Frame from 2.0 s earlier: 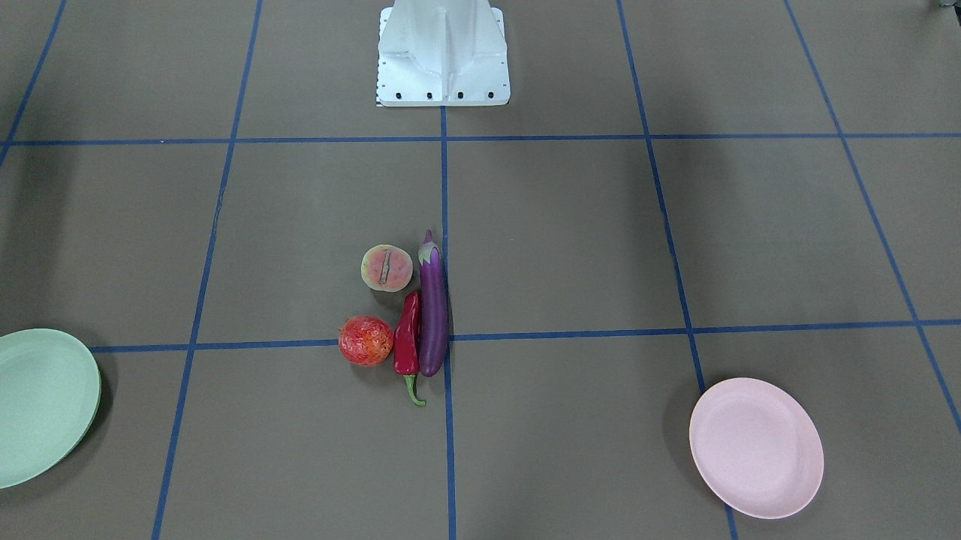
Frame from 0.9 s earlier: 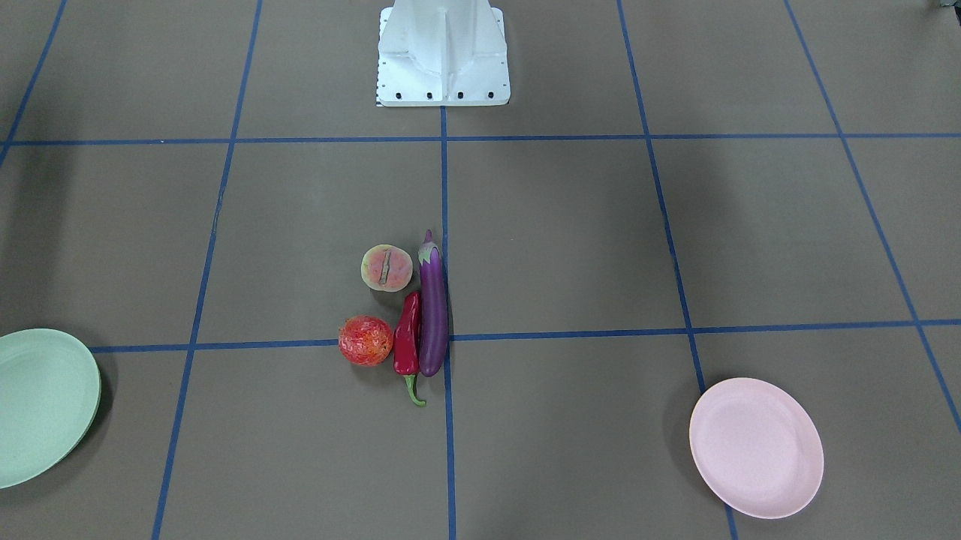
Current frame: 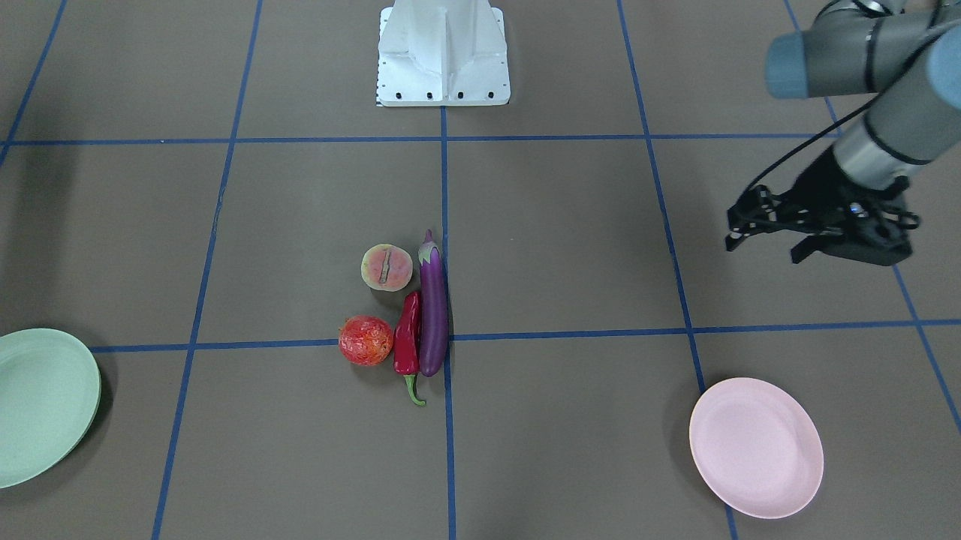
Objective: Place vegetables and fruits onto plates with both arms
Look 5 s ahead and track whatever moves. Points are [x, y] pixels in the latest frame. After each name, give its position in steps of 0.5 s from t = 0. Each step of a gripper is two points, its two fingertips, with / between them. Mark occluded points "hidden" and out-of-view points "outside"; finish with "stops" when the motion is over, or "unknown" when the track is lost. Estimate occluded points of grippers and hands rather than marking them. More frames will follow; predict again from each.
robot's left gripper: [796, 259]/[735, 246] [614, 272]/[556, 269] [525, 317]/[469, 314] [488, 328]/[438, 325] [471, 333]/[424, 331] [463, 332]/[421, 329] [463, 333]/[425, 330] [460, 331]/[423, 328] [455, 328]/[421, 325] [449, 325]/[423, 323] [455, 329]/[433, 329]

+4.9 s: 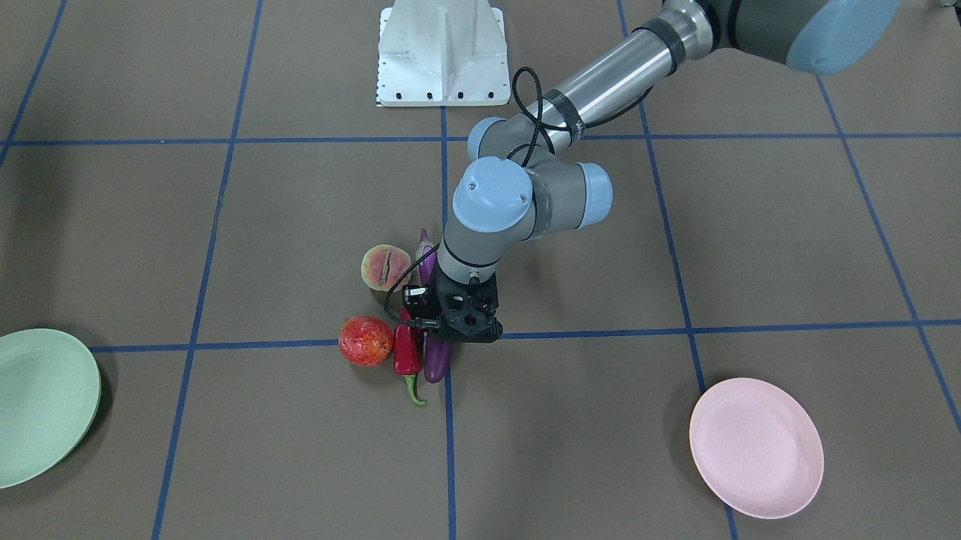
purple eggplant: [432, 309] [456, 312] [574, 354] [701, 399] [783, 432] [794, 443] [805, 455] [811, 461] [811, 461] [805, 461] [802, 459]
robot's left gripper: [449, 328]/[427, 327] [515, 332]/[492, 333] [627, 342]/[606, 346] [759, 405]/[739, 415] [812, 451]/[794, 464] [825, 463]/[807, 476] [831, 468]/[813, 482] [832, 470]/[814, 484] [832, 470]/[814, 484] [827, 472]/[809, 486] [818, 472]/[799, 485]
robot's right gripper: outside outside [108, 261]/[45, 272] [256, 255]/[196, 261] [331, 245]/[273, 251] [376, 250]/[320, 256] [402, 258]/[347, 263] [415, 268]/[362, 272] [413, 269]/[363, 271] [410, 271]/[362, 273] [406, 270]/[354, 272]

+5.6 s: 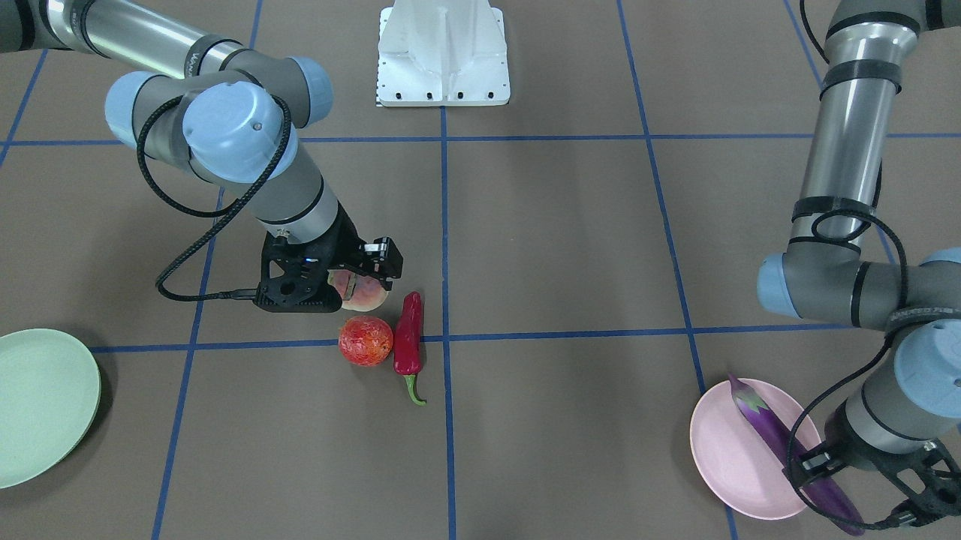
pink peach: [360, 285] [301, 322] hidden hidden hidden hidden hidden hidden [0, 405] stops
robot's left gripper: [836, 464]/[795, 482] [838, 469]/[783, 493] [682, 435]/[627, 457] [495, 361]/[432, 358] [457, 345]/[399, 327] [446, 334]/[391, 315] [442, 328]/[388, 309] [442, 327]/[390, 308] [438, 324]/[387, 306] stops
robot's right gripper: [387, 285]/[332, 286] [339, 320]/[280, 318] [178, 377]/[107, 380] [53, 397]/outside outside outside outside [4, 394]/outside [0, 397]/outside outside outside

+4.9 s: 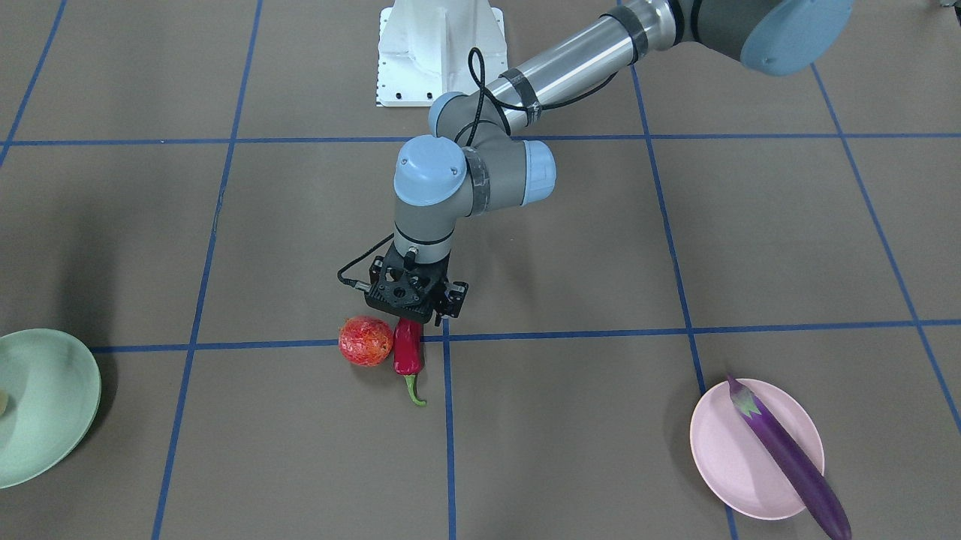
red chili pepper: [408, 343] [403, 344] [399, 346] [432, 367] [537, 400] [619, 419] [690, 432] [732, 439] [746, 440] [754, 444] [750, 452]
red pomegranate: [365, 341] [357, 341] [346, 347] [317, 355] [301, 352] [295, 351] [294, 351] [293, 351] [293, 351] [284, 356] [257, 371]
robot's left gripper: [434, 322]/[392, 308] [430, 322]/[391, 308] [416, 319]/[401, 315] [436, 333]/[421, 330] [526, 356]/[509, 356] [651, 387]/[634, 389] [697, 390]/[680, 391] [727, 394]/[711, 396] [739, 396]/[723, 398] [744, 395]/[727, 396] [755, 397]/[740, 401]
robot's right gripper: outside outside [9, 399]/outside [99, 374]/[30, 379] [225, 338]/[163, 340] [294, 328]/[233, 330] [309, 339]/[249, 340] [323, 346]/[263, 347] [322, 345]/[264, 345] [315, 350]/[265, 350] [306, 361]/[253, 361]

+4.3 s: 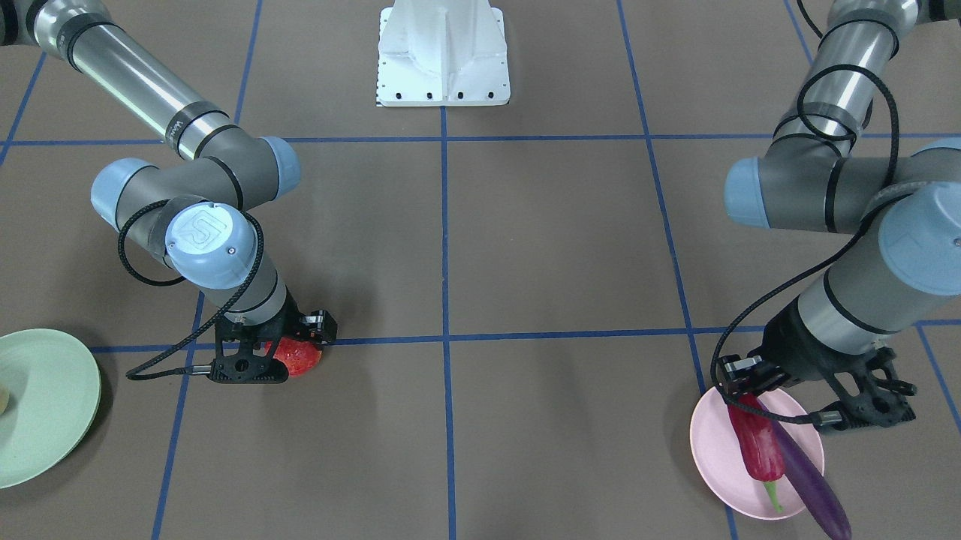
red chili pepper: [755, 441] [751, 449] [747, 458] [744, 466] [754, 478] [753, 472] [753, 465] stops
red pomegranate: [293, 351] [266, 366] [239, 381] [211, 396] [180, 405] [114, 412] [48, 418] [17, 419] [22, 415] [27, 410] [34, 410]
robot's left gripper: [741, 395]/[725, 397] [753, 395]/[737, 398] [735, 408]/[722, 414] [723, 441]/[710, 450] [735, 449]/[721, 456] [772, 447]/[724, 463] [782, 437]/[723, 458] [775, 431]/[716, 452] [774, 431]/[714, 452] [773, 431]/[713, 452] [775, 424]/[713, 442]
robot's right gripper: [318, 347]/[264, 347] [311, 357]/[259, 357] [279, 375]/[223, 374] [234, 393]/[175, 391] [214, 399]/[154, 397] [168, 408]/[105, 409] [66, 418]/outside [32, 401]/outside [27, 389]/outside [40, 386]/outside [26, 388]/outside

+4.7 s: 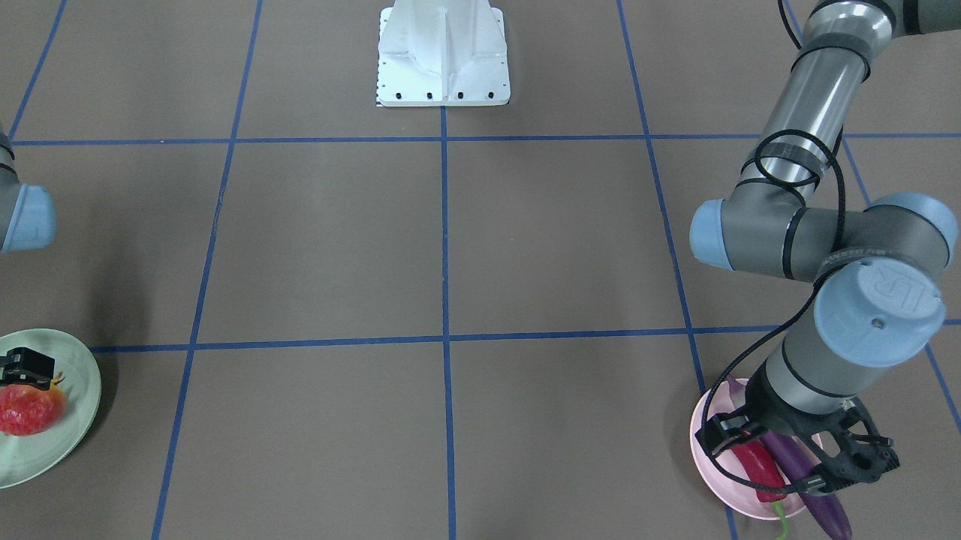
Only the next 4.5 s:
red pomegranate: [29, 408] [37, 411] [46, 413] [54, 415] stops
robot's left gripper: [770, 429]/[710, 449] [807, 418]/[740, 430] [925, 347]/[855, 345] outside/[912, 273] outside/[929, 243] outside outside outside outside outside
robot's right gripper: [44, 386]/outside outside outside outside outside outside outside outside stops

